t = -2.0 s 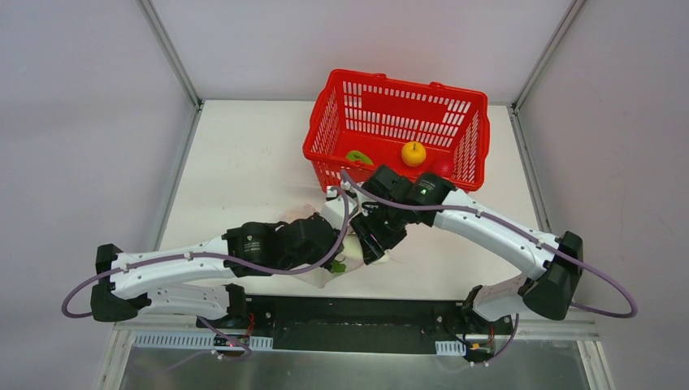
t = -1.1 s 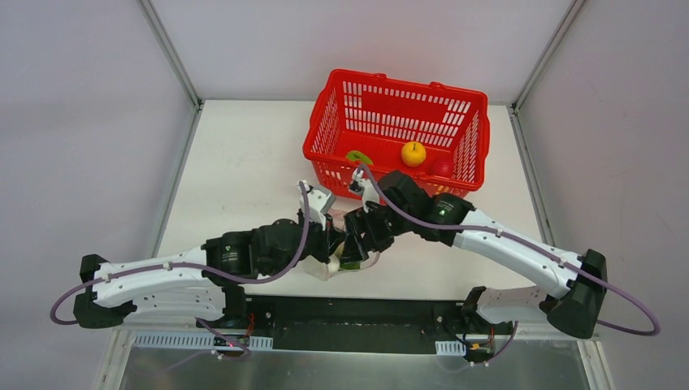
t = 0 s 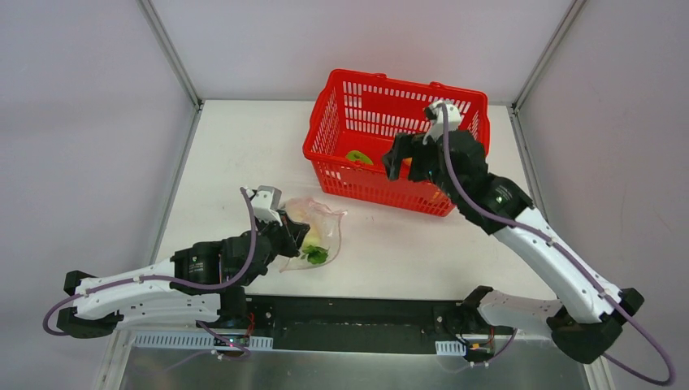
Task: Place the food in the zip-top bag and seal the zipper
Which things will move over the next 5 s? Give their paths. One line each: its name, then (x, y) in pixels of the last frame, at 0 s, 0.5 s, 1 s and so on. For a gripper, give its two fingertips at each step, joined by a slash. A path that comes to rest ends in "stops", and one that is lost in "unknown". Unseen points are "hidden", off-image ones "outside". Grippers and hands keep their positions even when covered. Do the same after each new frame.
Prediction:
clear zip-top bag: (310, 233) (303, 234) (299, 232) (295, 231) (294, 230) (295, 229) (295, 229) (296, 230) (298, 231) (302, 232) (311, 231)
green star fruit: (360, 159) (360, 159) (360, 159) (361, 159) (366, 156) (371, 152) (377, 147) (382, 140) (383, 153) (367, 185) (352, 222)
robot's left gripper: (309, 223)/(309, 223) (304, 227)/(304, 227) (301, 226)/(301, 226) (302, 229)/(302, 229) (302, 230)/(302, 230) (305, 234)/(305, 234) (309, 235)/(309, 235) (314, 238)/(314, 238) (316, 238)/(316, 238) (318, 235)/(318, 235) (326, 225)/(326, 225)
robot's right gripper: (384, 157)/(417, 151) (380, 125)/(407, 124) (362, 147)/(385, 143) (350, 160)/(371, 150) (357, 171)/(375, 162) (356, 168)/(368, 162) (373, 149)/(386, 148) (378, 138)/(393, 136) (381, 156)/(392, 152) (369, 194)/(375, 186) (351, 240)/(357, 230)

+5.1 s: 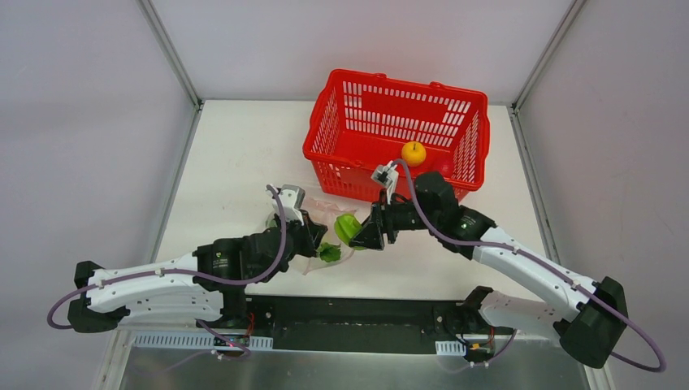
clear zip-top bag: (313, 231) (317, 231) (319, 231) (315, 232) (309, 233) (302, 234) (301, 234) (298, 234) stops
white vegetable with green leaves: (321, 243) (324, 246) (326, 247) (319, 245) (310, 242) (305, 243) stops
green star fruit: (349, 229) (338, 234) (337, 224) (324, 233) (305, 249) (299, 253) (298, 254) (294, 254) stops
robot's left gripper: (326, 224)/(326, 224) (329, 222)/(329, 222) (328, 218)/(328, 218) (328, 215)/(328, 215) (303, 216)/(303, 216) (299, 222)/(299, 222) (303, 226)/(303, 226) (298, 227)/(298, 227) stops
robot's right gripper: (349, 241)/(355, 232) (339, 246)/(346, 235) (338, 240)/(348, 229) (328, 240)/(341, 229) (337, 219)/(352, 201) (356, 137)/(380, 132) (352, 140)/(369, 141) (347, 168)/(361, 164) (346, 179)/(360, 170) (343, 185)/(358, 174) (344, 178)/(354, 172)

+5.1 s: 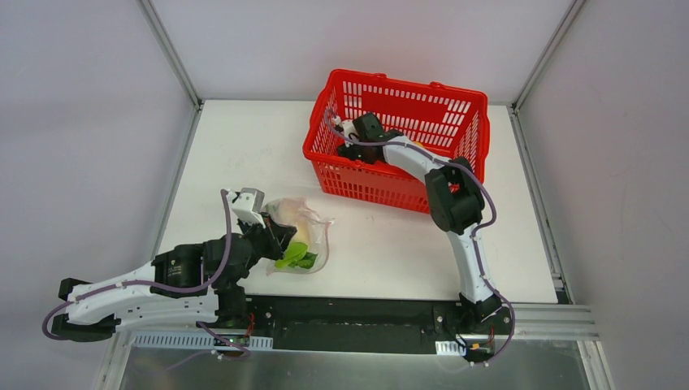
clear zip-top bag: (295, 234) (294, 234) (297, 234) (301, 234) (303, 235) (310, 236) (321, 239) (320, 237) (315, 237) (310, 236) (309, 235)
white vegetable with green leaves: (300, 245) (299, 245) (303, 245) (306, 246) (308, 247) (315, 248) (325, 252) (323, 248) (316, 243) (312, 244) (311, 245)
green star fruit: (292, 254) (291, 254) (295, 253) (300, 254) (305, 254) (311, 256) (322, 259) (322, 256) (311, 253) stops
white and grey mushroom: hidden hidden (372, 154) (381, 150) (384, 173) (365, 222) (340, 244) (337, 251) (320, 257) (314, 259) (313, 260)
robot's left gripper: (295, 226)/(295, 226) (294, 226)/(294, 226) (301, 227)/(301, 227) (312, 229)/(312, 229) (316, 230)/(316, 230) (322, 229)/(322, 229) (330, 230)/(330, 230) (325, 226)/(325, 226) (308, 218)/(308, 218) (308, 220)/(308, 220) (313, 227)/(313, 227)
robot's right gripper: (345, 177)/(353, 172) (361, 175)/(366, 174) (375, 164)/(379, 164) (384, 152)/(389, 151) (390, 168)/(394, 165) (361, 243)/(363, 239) (344, 246)/(349, 241) (337, 241)/(347, 228) (330, 236)/(347, 212) (388, 120)/(423, 118) (400, 134)/(430, 137)

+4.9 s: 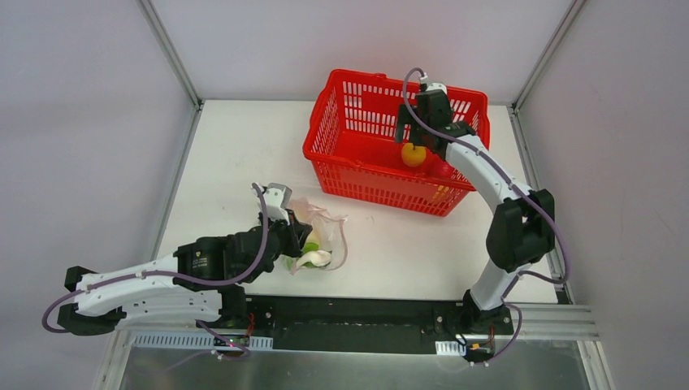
clear zip-top bag: (309, 235) (308, 236) (311, 239) (312, 239) (309, 240) (310, 240) (311, 240) (309, 237) (309, 236) (319, 236) (331, 236)
white vegetable with green leaves: (311, 245) (310, 246) (308, 246) (309, 246) (307, 247) (308, 247) (308, 247) (309, 246) (311, 246) (320, 248) (331, 250)
green star fruit: (307, 252) (307, 253) (306, 256) (307, 256) (304, 257) (305, 257) (305, 257) (307, 255) (309, 255) (319, 254) (328, 253)
white and grey mushroom: (313, 260) (313, 261) (312, 265) (313, 265) (310, 266) (311, 266) (312, 265) (316, 263) (321, 261) (331, 258) (339, 257)
yellow apple: (413, 154) (413, 154) (411, 154) (409, 153) (408, 150) (407, 151) (404, 146) (404, 144) (394, 166) (372, 221) (356, 241)
robot's left gripper: (311, 224)/(311, 224) (314, 230)/(314, 230) (315, 236)/(315, 236) (316, 238)/(316, 238) (311, 238)/(311, 238) (313, 239)/(313, 239) (314, 238)/(314, 238) (316, 234)/(316, 234) (324, 232)/(324, 232) (328, 228)/(328, 228) (341, 221)/(341, 221)
robot's right gripper: (401, 135)/(431, 137) (401, 135)/(429, 139) (399, 150)/(421, 152) (398, 141)/(424, 144) (396, 140)/(420, 142) (397, 145)/(417, 146) (393, 136)/(414, 139) (390, 134)/(408, 136) (383, 145)/(396, 144) (354, 224)/(362, 215) (336, 245)/(350, 233)

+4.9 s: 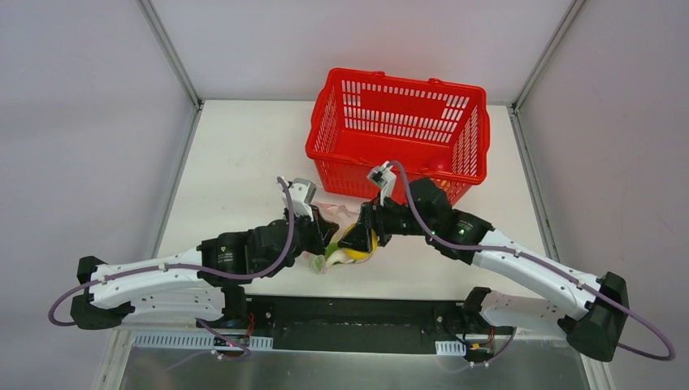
clear zip-top bag: (332, 237) (330, 234) (329, 233) (327, 230) (311, 224) (300, 224) (302, 232) (307, 237) stops
white vegetable with green leaves: (331, 250) (331, 248) (330, 247) (327, 243) (309, 236) (300, 237) (301, 246) stops
green star fruit: (328, 253) (326, 252) (321, 251) (317, 249) (304, 240) (292, 244) (286, 256) (286, 260) (284, 259) stops
white and grey mushroom: (339, 257) (340, 255) (337, 255) (335, 251) (315, 245) (303, 246) (296, 260) (292, 268) (289, 269) stops
yellow apple: (358, 242) (344, 235) (334, 233) (336, 229) (316, 215) (300, 209) (301, 215) (305, 220) stops
robot's left gripper: (338, 223)/(338, 223) (335, 214)/(335, 214) (321, 212)/(321, 212) (319, 214)/(319, 214) (273, 193)/(273, 193) (284, 213)/(284, 213) (287, 210)/(287, 210) (302, 218)/(302, 218) (304, 223)/(304, 223) stops
robot's right gripper: (339, 243)/(351, 232) (332, 241)/(354, 221) (357, 222)/(377, 211) (361, 237)/(362, 237) (332, 196)/(332, 196) (334, 188)/(334, 188) (342, 182)/(365, 171) (399, 121)/(432, 124) (422, 147)/(451, 150) (430, 151)/(453, 155) (422, 161)/(440, 164)

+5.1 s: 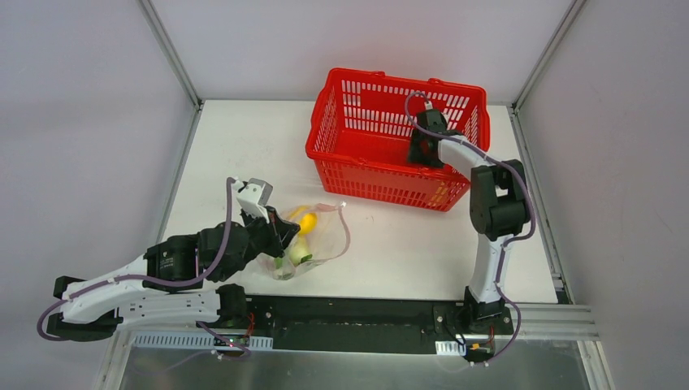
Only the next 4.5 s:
clear zip-top bag: (305, 239) (310, 240) (316, 239) (327, 238) (331, 239) (327, 239) stops
white vegetable with green leaves: (300, 251) (304, 253) (308, 253) (320, 253) (328, 250) (325, 250) (323, 253) (323, 254) stops
green star fruit: (280, 259) (285, 259) (294, 259) (308, 258) (316, 257) (315, 257) (309, 259) stops
white and grey mushroom: (285, 269) (291, 270) (298, 269) (311, 268) (317, 269) (314, 269) (313, 273) stops
yellow apple: (303, 222) (306, 221) (309, 219) (320, 217) (332, 220) (334, 223) (328, 220) (325, 218) stops
red apple: (432, 165) (412, 152) (411, 146) (383, 193) (355, 222) (349, 221) (333, 240) (328, 240) (326, 243) (324, 245)
robot's left gripper: (300, 224)/(300, 224) (308, 226)/(308, 226) (322, 226)/(322, 226) (337, 223)/(337, 223) (337, 216)/(337, 216) (328, 212)/(328, 212) (331, 212)/(331, 212) (325, 211)/(325, 211) (315, 213)/(315, 213) (315, 218)/(315, 218)
robot's right gripper: (414, 161)/(431, 164) (400, 132)/(417, 137) (395, 126)/(409, 130) (362, 174)/(371, 174) (334, 204)/(346, 197) (327, 204)/(340, 194) (326, 202)/(342, 191) (343, 196)/(362, 184) (389, 124)/(424, 125) (418, 153)/(449, 157)

